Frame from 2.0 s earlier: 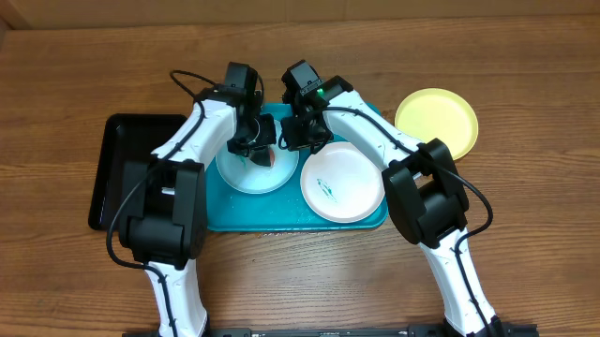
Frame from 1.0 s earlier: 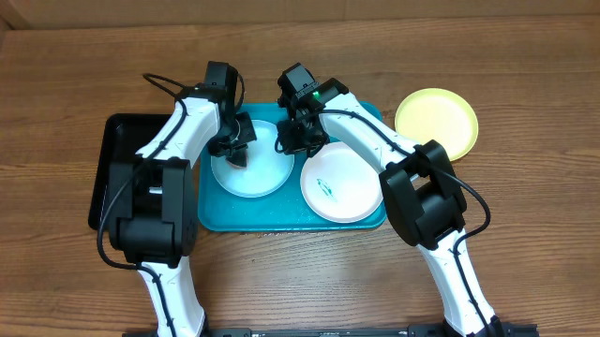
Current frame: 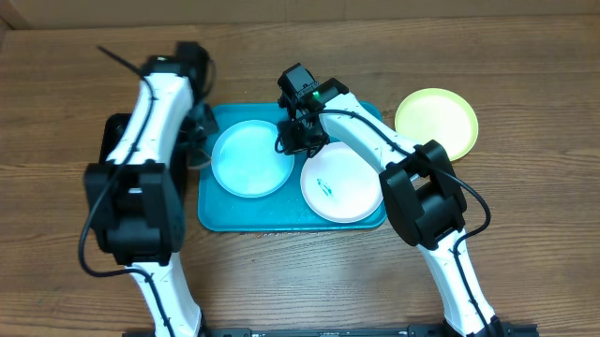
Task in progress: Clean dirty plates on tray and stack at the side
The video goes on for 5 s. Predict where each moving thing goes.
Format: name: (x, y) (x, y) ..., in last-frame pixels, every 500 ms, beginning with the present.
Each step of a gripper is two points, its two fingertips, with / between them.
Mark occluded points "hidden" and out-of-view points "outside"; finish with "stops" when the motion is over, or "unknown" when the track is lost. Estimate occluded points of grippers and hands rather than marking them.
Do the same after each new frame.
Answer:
light blue plate: (252, 158) (252, 158) (269, 139) (264, 103) (287, 113) (387, 106) (420, 110) (431, 120) (436, 124) stops
green and pink sponge: (198, 154) (166, 176) stops
robot's left gripper: (187, 146)/(187, 146) (157, 171)/(157, 171) (140, 184)/(163, 167) (136, 185)/(166, 160) stops
robot's right gripper: (299, 154)/(299, 154) (299, 153)/(300, 153) (309, 123)/(310, 123) (291, 84)/(291, 83) (305, 89)/(305, 89) (442, 102)/(442, 102) (488, 122)/(497, 124) (412, 127)/(440, 127) (367, 168)/(388, 155) (366, 171)/(380, 161) (366, 176)/(380, 165)

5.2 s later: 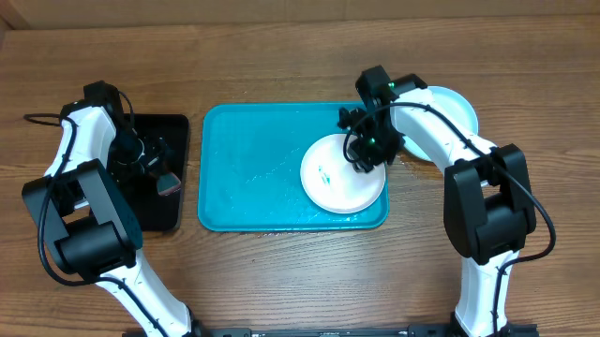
white plate: (342, 173) (340, 174) (339, 176) (322, 180) (311, 179) (309, 178) (300, 179) (282, 178) (279, 174) stops
green and pink sponge: (164, 178) (164, 178) (164, 178) (164, 178) (164, 178) (164, 178) (161, 174) (175, 146) (234, 151) (278, 165) (250, 175)
robot's left gripper: (140, 185)/(169, 160) (140, 184)/(169, 160) (141, 183)/(168, 161) (141, 178)/(166, 157) (145, 176)/(168, 156) (155, 173)/(171, 160) (162, 174)/(163, 174) (166, 139)/(166, 138) (258, 130)/(258, 130) (283, 156)/(283, 156) (245, 168)/(245, 168)
robot's right gripper: (363, 173)/(377, 163) (369, 154)/(385, 144) (369, 165)/(381, 158) (358, 169)/(359, 169) (352, 168)/(352, 168) (350, 169)/(350, 169) (344, 170)/(344, 170) (320, 168)/(321, 168) (323, 167)/(323, 167) stops

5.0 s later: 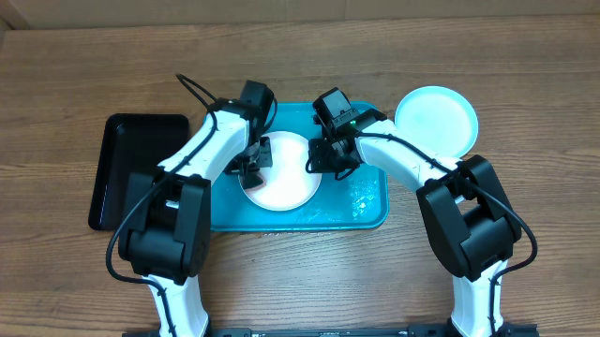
white plate: (279, 170) (279, 170) (279, 171) (280, 171) (280, 171) (278, 174) (278, 152) (281, 128) (300, 99) (365, 102) (430, 105)
green and pink sponge: (250, 175) (267, 175) (250, 172) (266, 171) (262, 164) (235, 156) (187, 165) (149, 172) stops
robot's left gripper: (245, 168)/(245, 168) (273, 151)/(273, 151) (246, 165)/(246, 165) (281, 153)/(281, 153) (256, 156)/(256, 156) (225, 149)/(225, 149) (145, 144)/(146, 144) (131, 177)/(149, 162) (116, 152)/(149, 121) stops
robot's right gripper: (326, 169)/(326, 169) (326, 169)/(326, 169) (326, 170)/(326, 170) (327, 170)/(327, 170) (327, 171)/(327, 171) (325, 173)/(325, 173) (323, 156)/(323, 156) (323, 113)/(323, 113) (324, 85)/(324, 85) (379, 100)/(379, 100) (501, 113)/(501, 113)

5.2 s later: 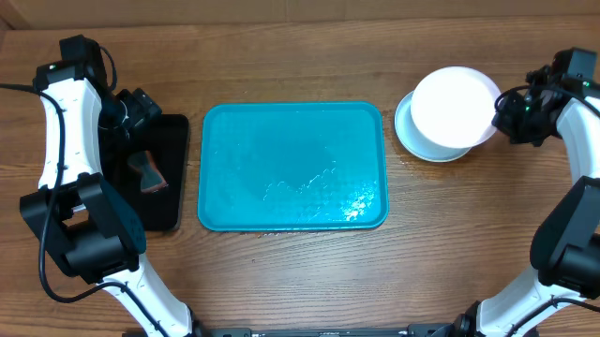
white plate: (456, 107) (436, 123) stops
robot's left gripper: (119, 151)/(153, 119) (119, 151)/(153, 119) (119, 151)/(153, 119) (119, 151)/(153, 119) (120, 151)/(153, 119) (120, 151)/(153, 119) (120, 151)/(153, 119) (120, 151)/(153, 119) (120, 154)/(154, 123) (125, 168)/(162, 139) (133, 127)/(172, 101)
robot's right gripper: (499, 125)/(501, 126) (473, 138)/(497, 152) (448, 161)/(499, 179) (447, 174)/(500, 190) (421, 174)/(472, 168) (417, 193)/(465, 181) (425, 192)/(473, 187) stops

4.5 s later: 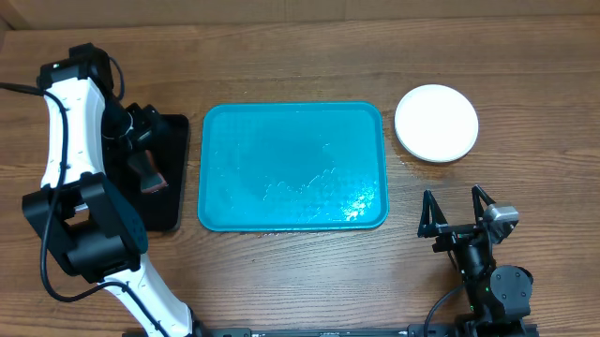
robot's left gripper: (125, 168)/(162, 139) (133, 127)/(172, 101) (156, 193)/(204, 177) (159, 202)/(205, 190) (158, 196)/(205, 189) (159, 202)/(207, 195) stops

